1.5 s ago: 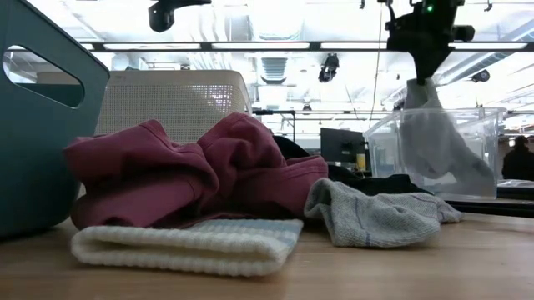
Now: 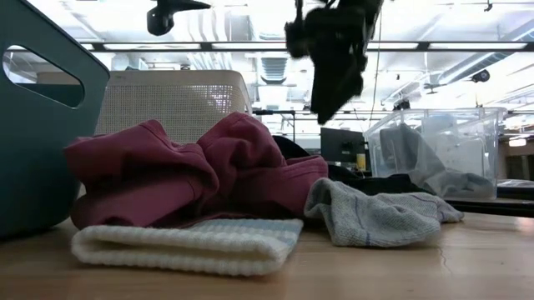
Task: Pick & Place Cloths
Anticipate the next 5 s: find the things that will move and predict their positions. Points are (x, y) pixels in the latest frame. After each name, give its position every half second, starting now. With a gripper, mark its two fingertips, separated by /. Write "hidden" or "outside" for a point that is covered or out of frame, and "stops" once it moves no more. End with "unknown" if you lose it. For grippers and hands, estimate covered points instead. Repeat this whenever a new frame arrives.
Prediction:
gray cloth: (427, 165) (427, 165) (427, 165) (427, 165) (427, 165) (427, 165) (429, 168) (433, 177) stops
black cloth: (338, 177) (342, 166) (346, 156) (358, 132) (380, 88) (402, 43) (422, 94) (435, 143) (439, 149) (442, 152) (442, 152)
gray knit sock: (380, 213) (385, 215) (391, 216) stops
robot's right gripper: (315, 115)/(321, 125) (320, 179)/(323, 182) (324, 185)/(325, 185) (325, 79)/(325, 79) (342, 13)/(342, 13) outside (409, 46)/(410, 46) (409, 114)/(411, 114) (380, 81)/(397, 87) (351, 34)/(374, 49) (330, 27)/(349, 45)

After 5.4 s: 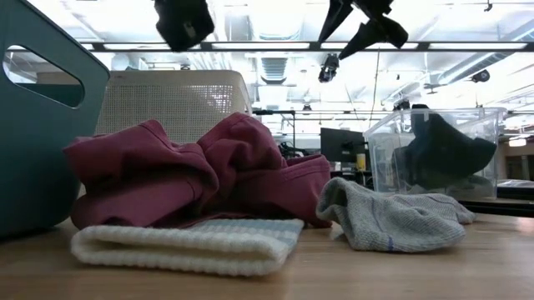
maroon garment: (197, 177) (197, 177) (198, 177) (207, 178) (219, 164) (228, 137) (236, 107) (232, 71) (238, 39) (269, 32) (307, 36)
robot's left gripper: outside (234, 63)/(216, 29) (245, 151)/(227, 136) (239, 179)/(236, 175) (268, 106)/(268, 105) (238, 18)/(238, 18) (234, 2)/(234, 2) outside outside outside outside
robot's right gripper: (320, 44)/(338, 59) (318, 43)/(335, 58) (319, 42)/(336, 57) (321, 44)/(334, 56) (323, 46)/(334, 56) (326, 41)/(332, 48) outside outside/(273, 22) outside outside outside

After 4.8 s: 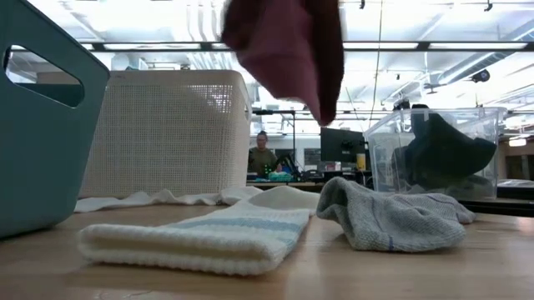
maroon garment: (288, 37) (335, 34) (383, 31) (406, 50) (414, 86) (421, 122) (424, 136) stops
white sock with blue stripes: (216, 232) (216, 232) (216, 232) (216, 232) (216, 232) (216, 232) (216, 232) (216, 232) (213, 234) (218, 202) (242, 117)
robot's left gripper: outside outside outside outside outside outside (268, 51)/(271, 29) (289, 132)/(292, 117) (280, 195)/(284, 195) (282, 196)/(282, 196) (287, 62)/(287, 60)
robot's right gripper: outside (301, 13)/(301, 13) (372, 10)/(372, 10) (392, 40)/(392, 40) (393, 80)/(406, 79) (376, 69)/(401, 75) (338, 36)/(363, 54) (335, 30)/(357, 49) (336, 31)/(355, 47) (337, 36)/(354, 50) (337, 38)/(352, 51)

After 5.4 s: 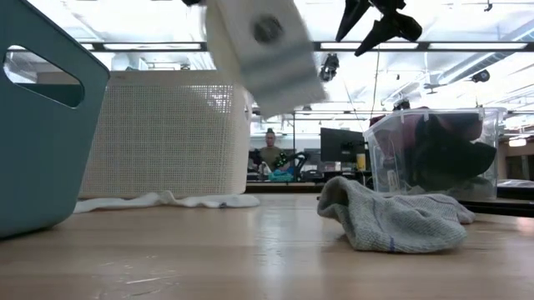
robot's right gripper: (337, 43)/(354, 56) (337, 49)/(355, 62) (338, 50)/(353, 61) (336, 49)/(348, 58) (337, 50)/(346, 57) (332, 26)/(334, 30) (326, 24)/(326, 24) (309, 48)/(309, 48) (269, 87)/(269, 87) (412, 99)/(412, 100) (410, 155)/(398, 166)

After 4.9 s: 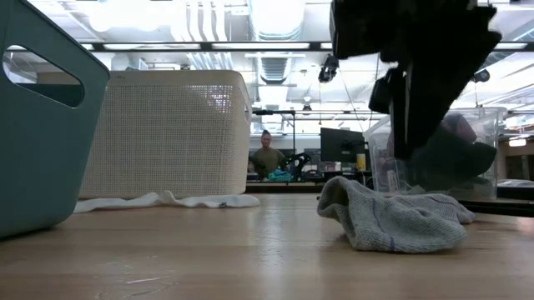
gray knit sock: (394, 217) (394, 217) (397, 218) (313, 159) (263, 123) hidden hidden hidden hidden hidden hidden
black hanger: (455, 205) (455, 205) (455, 205) (436, 211) (426, 214) stops
robot's right gripper: (415, 145)/(404, 157) (400, 188)/(389, 198) (412, 214)/(411, 217) (329, 141)/(329, 141) (267, 42)/(267, 43) outside outside outside outside (224, 34)/(232, 49) (239, 98)/(253, 114)

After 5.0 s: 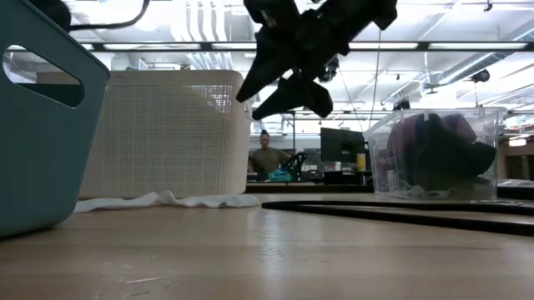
thin white sock: (164, 201) (164, 201) (164, 201) (163, 199) (175, 165) (217, 107) (215, 71) (193, 46) (171, 21) hidden hidden
robot's right gripper: (240, 99)/(254, 116) (239, 123)/(254, 137) (222, 186)/(237, 192) (224, 202)/(225, 203) (219, 108)/(219, 108) outside outside outside outside outside outside

